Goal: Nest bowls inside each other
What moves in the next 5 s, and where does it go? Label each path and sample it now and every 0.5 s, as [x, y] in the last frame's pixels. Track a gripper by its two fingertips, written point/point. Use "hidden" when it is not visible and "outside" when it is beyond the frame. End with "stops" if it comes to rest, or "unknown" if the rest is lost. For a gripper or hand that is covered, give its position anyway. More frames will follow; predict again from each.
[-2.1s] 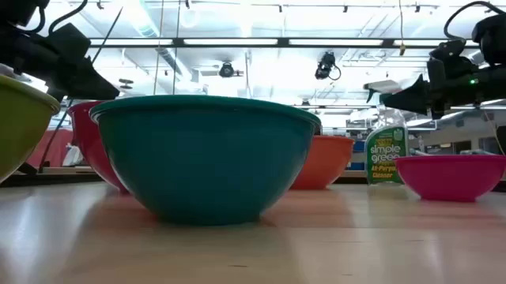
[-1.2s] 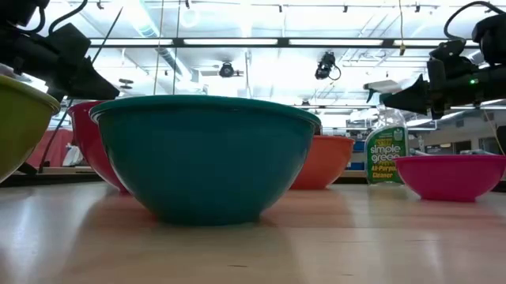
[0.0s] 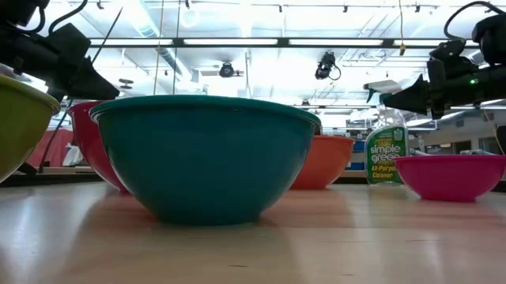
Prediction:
orange bowl: [307, 162] [307, 162] [307, 162] [307, 162] [307, 162] [307, 162] [307, 162] [314, 161] [318, 155] [296, 132] [255, 99]
robot's left gripper: [114, 97]/[118, 92] [114, 96]/[118, 93] [125, 61]/[128, 49] [125, 47]/[127, 34] [144, 59]/[148, 46] [152, 63]/[158, 52] [153, 48]/[159, 38] [155, 51]/[162, 42] [155, 51]/[162, 42] [157, 49]/[164, 39] [161, 47]/[166, 36]
robot's right gripper: [383, 103]/[385, 105] [383, 103]/[385, 105] [390, 57]/[390, 61] [388, 51]/[387, 57] [361, 91]/[363, 96] [344, 125]/[354, 132] [335, 140]/[348, 147] [340, 163]/[348, 166] [341, 160]/[341, 160] [316, 119]/[316, 119] [281, 94]/[281, 95]

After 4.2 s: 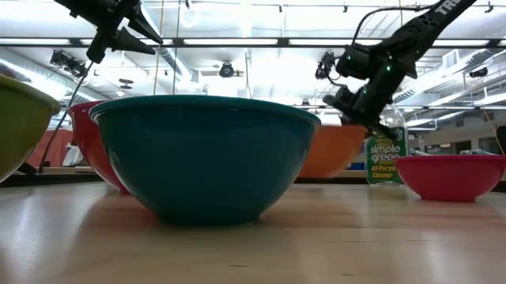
orange bowl: [318, 150] [277, 116] [236, 83] [195, 50] [173, 77] [166, 112] [166, 119] hidden hidden hidden hidden
large red bowl: [157, 144] [157, 144] [157, 144] [157, 144] [157, 144] [159, 144] [162, 144] [164, 144] stops
robot's left gripper: [155, 51]/[162, 42] [159, 48]/[165, 37] [160, 48]/[165, 37] [157, 15]/[161, 4] [155, 16]/[158, 4] [143, 66]/[149, 56] [130, 101]/[140, 96] [132, 89]/[141, 83] [132, 86]/[140, 80] [133, 91]/[139, 84] [92, 64]/[86, 44]
robot's right gripper: [336, 149]/[336, 149] [298, 98]/[299, 99] [263, 91]/[264, 92] [223, 89]/[223, 90] [207, 108]/[208, 108] [210, 119]/[211, 120] [210, 120]/[213, 122] [206, 116]/[209, 119] [209, 122]/[215, 125] [223, 102]/[229, 106] [251, 46]/[251, 55]

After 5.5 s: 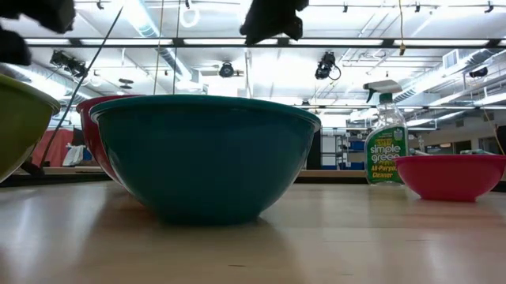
lime green bowl: [14, 128] [14, 128] [14, 128] [9, 127] [10, 47] [46, 14] [88, 38] [131, 75] [174, 113] hidden hidden
robot's left gripper: outside outside outside outside outside [5, 18]/[4, 15] [119, 39]/[120, 37] [141, 79]/[142, 78] [139, 118]/[140, 118] [138, 138]/[139, 137] [134, 140]/[143, 135]
robot's right gripper: [242, 34]/[246, 43] [239, 20]/[244, 32] [238, 20]/[243, 31] [237, 21]/[242, 31] [235, 21]/[240, 31] [235, 27]/[241, 37] [254, 51]/[260, 59] [279, 66]/[285, 72] [283, 46]/[288, 53] [277, 42]/[282, 49] [273, 40]/[278, 47]

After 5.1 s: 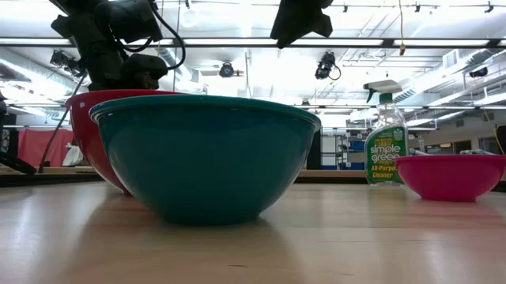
teal bowl: [206, 156] [206, 156] [206, 156] [206, 156] [206, 156] [206, 156] [217, 154] [238, 153] [234, 65] [213, 20] [194, 42]
robot's left gripper: [134, 140]/[143, 135] [133, 132]/[142, 126] [159, 87]/[164, 79] outside [1, 25]/outside outside outside outside outside outside outside
robot's right gripper: [273, 40]/[278, 47] [273, 39]/[278, 47] [271, 37]/[276, 45] [284, 34]/[288, 45] [298, 63]/[306, 80] [266, 93]/[280, 115] [268, 148]/[283, 162] [273, 178]/[277, 181] [235, 124]/[237, 127] [190, 30]/[191, 34] [206, 69]/[207, 71]

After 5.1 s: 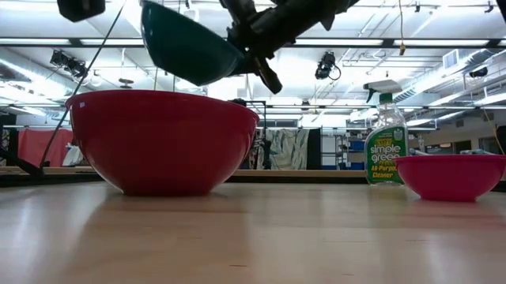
teal bowl: [190, 47] [187, 76] hidden hidden hidden hidden hidden hidden hidden hidden hidden
robot's left gripper: outside [150, 6]/outside [151, 1]/outside [146, 4]/outside [138, 8]/outside [133, 14]/outside [131, 13]/outside [131, 14]/outside [128, 18]/[129, 1] stops
robot's right gripper: [208, 73]/[209, 75] [209, 98]/[210, 99] [197, 121]/[198, 122] [184, 134]/[185, 134] [188, 145]/[191, 146] [184, 143]/[196, 149] [185, 124]/[197, 130] [201, 102]/[213, 108] [248, 64]/[254, 71] [336, 97]/[330, 102] [406, 142]/[393, 142]

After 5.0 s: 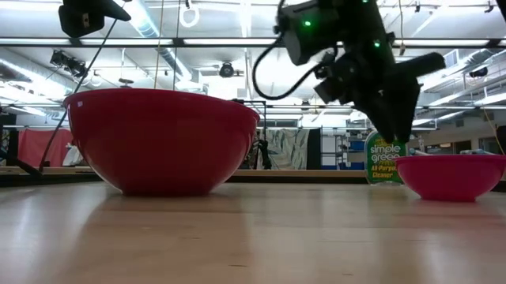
small pink bowl: [450, 177] [450, 177] [450, 177] [440, 177] [317, 66] [229, 35] [178, 73] hidden hidden hidden hidden
robot's right gripper: [406, 142]/[393, 142] [423, 151]/[411, 150] [423, 178]/[415, 176] [418, 177]/[417, 177] [312, 95]/[312, 96] [241, 40]/[242, 41] [201, 89]/[202, 90] [192, 132]/[193, 132] [202, 142]/[204, 143] [199, 140]/[205, 143] [207, 126]/[212, 128]

